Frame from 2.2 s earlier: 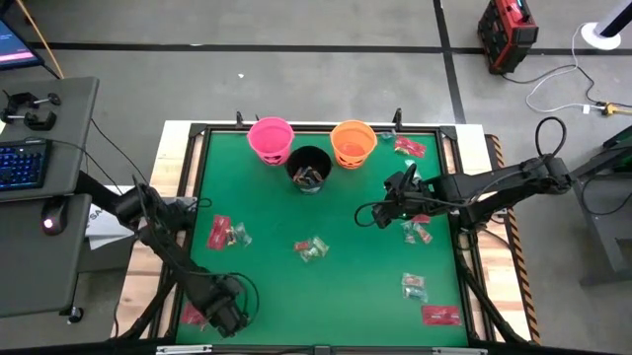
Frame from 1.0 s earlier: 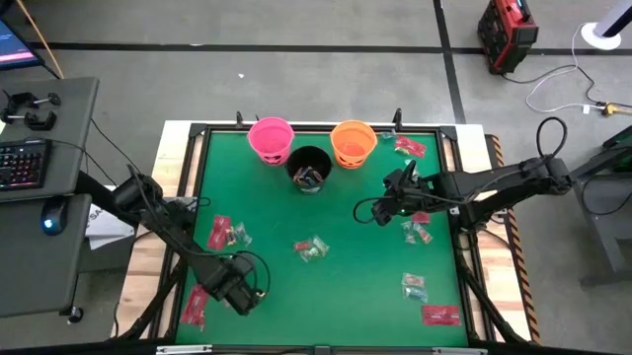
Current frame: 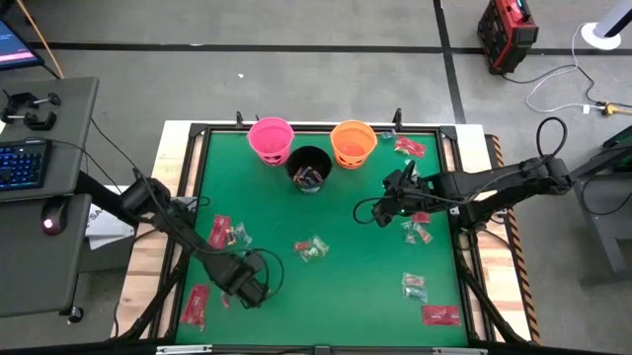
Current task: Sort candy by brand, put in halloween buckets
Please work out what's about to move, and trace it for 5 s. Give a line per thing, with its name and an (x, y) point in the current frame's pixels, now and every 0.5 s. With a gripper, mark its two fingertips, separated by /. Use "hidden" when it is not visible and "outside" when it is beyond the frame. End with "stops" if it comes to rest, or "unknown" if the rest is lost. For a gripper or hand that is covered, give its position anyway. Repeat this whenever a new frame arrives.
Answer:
small reddish wrapped candy: (225, 300) hidden hidden hidden hidden hidden hidden hidden hidden (307, 176) (307, 176)
robot's left gripper: (238, 275)/(244, 283) (230, 284)/(237, 291) (206, 304)/(216, 307) (218, 296)/(228, 298) (223, 299)/(232, 301) (228, 301)/(229, 301) (232, 227)/(233, 227) (299, 158)/(299, 159) (303, 160)/(309, 166) (286, 155)/(289, 163) (275, 155)/(279, 159)
robot's right gripper: (374, 205)/(388, 194) (374, 205)/(388, 194) (374, 204)/(388, 193) (374, 200)/(388, 189) (374, 200)/(388, 189) (374, 200)/(388, 189) (363, 197)/(378, 188) (345, 173)/(358, 166) (346, 164)/(359, 157) (351, 150)/(364, 149) (393, 131)/(410, 134)

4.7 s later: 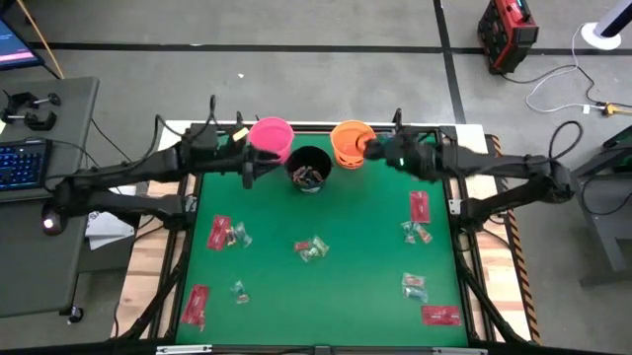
robot's left gripper: (277, 156)/(279, 162) (274, 148)/(279, 150) (273, 140)/(278, 142) (273, 140)/(278, 143) (274, 142)/(278, 145) (274, 142)/(278, 145) (272, 138)/(277, 142) (271, 142)/(274, 146) (262, 183)/(268, 184) (235, 238)/(246, 238) (230, 233)/(241, 232)
robot's right gripper: (366, 142)/(381, 146) (400, 138)/(416, 138) (397, 155)/(411, 150) (397, 153)/(403, 150) (396, 157)/(400, 154) (395, 143)/(395, 142) (325, 162)/(325, 162) (310, 170)/(314, 166) (316, 158)/(325, 150) (331, 145)/(340, 137) (333, 143)/(342, 135)

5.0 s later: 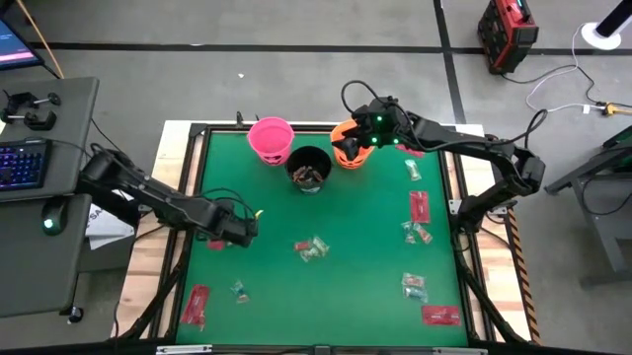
robot's left gripper: (230, 233)/(241, 232) (234, 235)/(245, 234) (242, 230)/(253, 228) (239, 231)/(250, 229) (245, 234)/(247, 234) (254, 195)/(254, 195) (299, 168)/(301, 168) (294, 166)/(301, 171) (254, 187)/(264, 193) (254, 191)/(263, 197) (250, 197)/(259, 203)
robot's right gripper: (333, 143)/(342, 135) (333, 143)/(342, 135) (333, 144)/(342, 136) (333, 143)/(342, 135) (333, 143)/(342, 136) (331, 138)/(340, 132) (326, 124)/(334, 121) (326, 124)/(334, 121) (325, 128)/(333, 124) (348, 200)/(354, 192) (366, 227)/(372, 214)

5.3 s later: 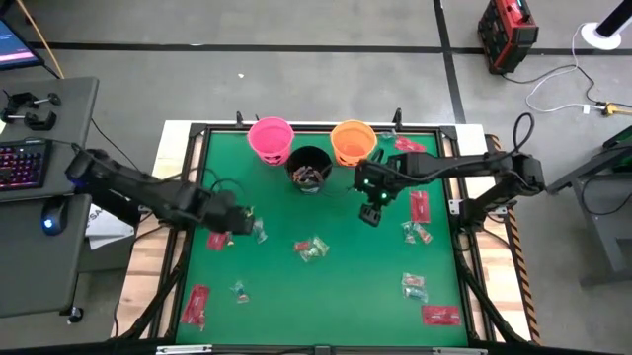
red candy packet: (218, 232) (218, 232) (222, 232) (228, 233) (232, 233) (233, 233) (233, 234) hidden hidden (234, 235) (234, 235)
robot's left gripper: (234, 229)/(244, 230) (223, 236)/(234, 236) (228, 238)/(238, 237) (234, 237)/(238, 237) (233, 241)/(239, 241) (239, 231)/(239, 231) (240, 230)/(242, 230) (237, 241)/(247, 244) (239, 242)/(249, 245) (242, 233)/(242, 233) (239, 235)/(243, 236)
robot's right gripper: (362, 215)/(369, 203) (358, 199)/(365, 188) (355, 191)/(363, 181) (352, 189)/(360, 179) (351, 189)/(359, 178) stops

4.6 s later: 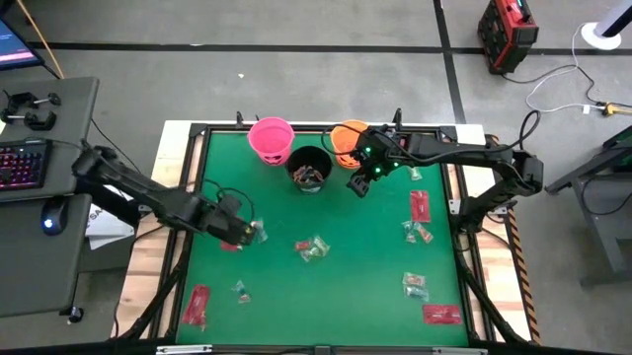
small brown wrapped candy: (240, 243) hidden hidden hidden hidden hidden hidden hidden (227, 236) (227, 236) hidden
robot's left gripper: (243, 228)/(243, 228) (244, 237)/(249, 239) (240, 238)/(249, 242) (247, 240)/(256, 244) (226, 234)/(235, 238) (234, 229)/(243, 234) (239, 235)/(248, 239) (240, 237)/(243, 239) (252, 227)/(253, 227) (236, 224)/(238, 226) (226, 229)/(235, 237)

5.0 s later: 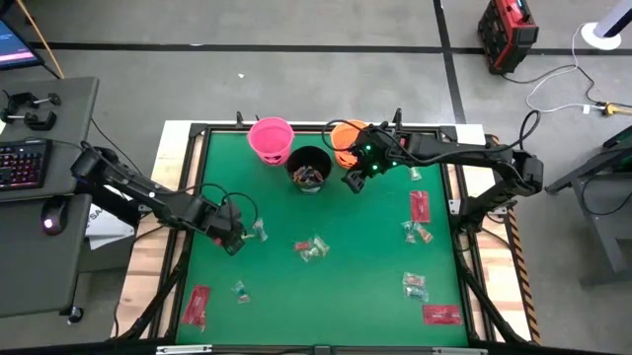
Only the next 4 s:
small brown wrapped candy: hidden hidden hidden hidden hidden hidden hidden (259, 240) (267, 259)
robot's left gripper: (226, 229)/(235, 237) (230, 233)/(238, 243) (240, 240)/(248, 249) (234, 231)/(242, 241) (245, 231)/(253, 242) (249, 236)/(253, 249) (253, 241)/(253, 246) (257, 229)/(257, 230) (264, 225)/(264, 226)

